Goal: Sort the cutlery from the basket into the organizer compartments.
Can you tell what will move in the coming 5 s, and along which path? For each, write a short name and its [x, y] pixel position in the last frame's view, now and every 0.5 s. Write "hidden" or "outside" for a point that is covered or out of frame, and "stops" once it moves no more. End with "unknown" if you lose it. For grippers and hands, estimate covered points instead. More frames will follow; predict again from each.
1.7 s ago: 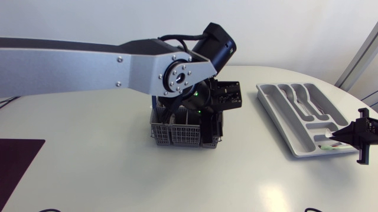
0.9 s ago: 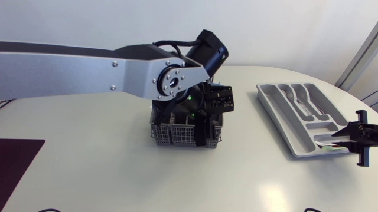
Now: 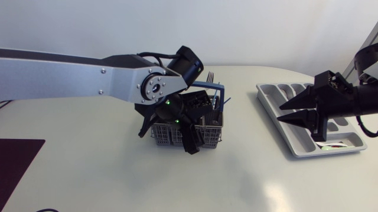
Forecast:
small metal spoon: [213, 128] [213, 128] [213, 128] [213, 128] hidden hidden hidden hidden hidden [226, 110] [249, 113]
robot's right gripper: [283, 113] [242, 118] [225, 120] [219, 120] [216, 121] [213, 122] [217, 123] [221, 121] [221, 121] [219, 110] [242, 113]

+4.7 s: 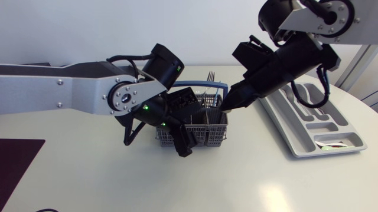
small metal spoon: [226, 110] [264, 116] [302, 121] [331, 129] [343, 141] [337, 144] [329, 143] stops
robot's left gripper: [192, 132] [193, 134] [195, 135] [195, 134] [195, 135] [196, 135] [196, 134] [191, 129] [161, 121] [151, 129] [155, 132]
robot's right gripper: [225, 106] [257, 115] [302, 120] [328, 125] [349, 137] [346, 141] [331, 136] [326, 120] [275, 104] [248, 95] [228, 78]

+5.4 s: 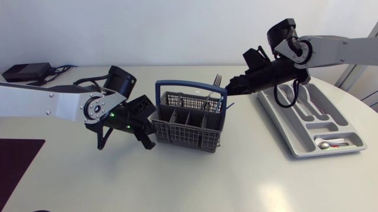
grey cutlery basket with blue handle: [190, 118] [190, 123] [192, 121] [196, 121] stops
blue straw: [220, 113] [220, 125] [223, 121] [226, 124] [227, 126] [227, 126] [227, 125] [227, 121] [228, 118] [267, 91] [317, 112]
blue straw: [220, 103] [224, 113] [226, 114] [221, 126] [217, 134] stops
metal fork: [210, 95] [217, 104] [219, 104] [222, 110] [223, 114] stops
robot's left gripper: [154, 132] [148, 126] [152, 122] [158, 113] [157, 111] [161, 108] [164, 117] [166, 118] [166, 118] [167, 119] [168, 120]
robot's right gripper: [224, 92] [257, 96] [238, 110] [230, 116] [246, 124] [242, 116] [235, 119] [231, 121] [240, 109] [287, 73] [328, 95]

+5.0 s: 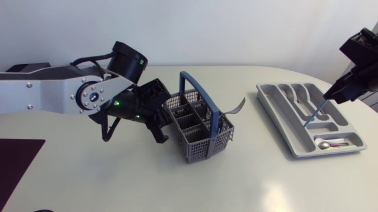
blue straw: [317, 112] [309, 130] [302, 128] [291, 126] [289, 126] [289, 126] hidden hidden hidden hidden [289, 126]
blue straw: [217, 134] [217, 134] [217, 134] [217, 134] [217, 134] [217, 134] [216, 134] [216, 135] [236, 131] [270, 125] [304, 119]
robot's right gripper: [328, 95] [316, 114] [299, 111] [282, 109] [284, 92] [254, 120] [228, 128] [220, 130] [223, 129] [255, 99] [326, 88]

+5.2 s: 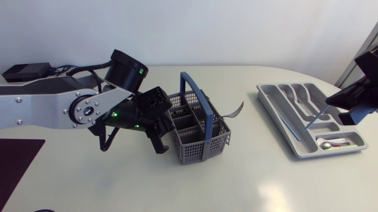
blue straw: [318, 116] [305, 127] [300, 119] [297, 131] [295, 131] hidden hidden hidden [295, 131] stops
metal fork: [221, 117] [221, 117] [221, 117] [221, 117] [221, 117] [220, 121] [218, 124] [215, 128] stops
robot's left gripper: [170, 127] [170, 127] [170, 127] [170, 127] [164, 125] [158, 123] [163, 115] [173, 107] [151, 99] [156, 135] [166, 154]
robot's right gripper: [332, 101] [313, 109] [301, 100] [292, 106] [277, 101] [250, 120] [232, 129] [217, 141] [251, 116] [250, 99] [232, 91]

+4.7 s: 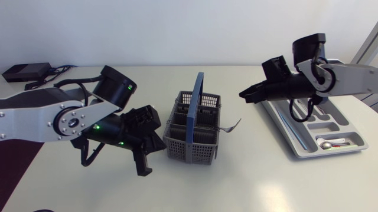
metal fork: [217, 128] [217, 128] [211, 131] [185, 130] [178, 130] [178, 130] [178, 130] [178, 130] [178, 130] [178, 130] hidden
robot's left gripper: [162, 148] [168, 157] [168, 149] [157, 128] [152, 117] [148, 120] [163, 134] [174, 132] [177, 130] [179, 134] [180, 132]
robot's right gripper: [242, 94] [224, 92] [221, 97] [230, 114] [243, 112] [235, 126] [223, 142] [230, 152] [232, 155] stops

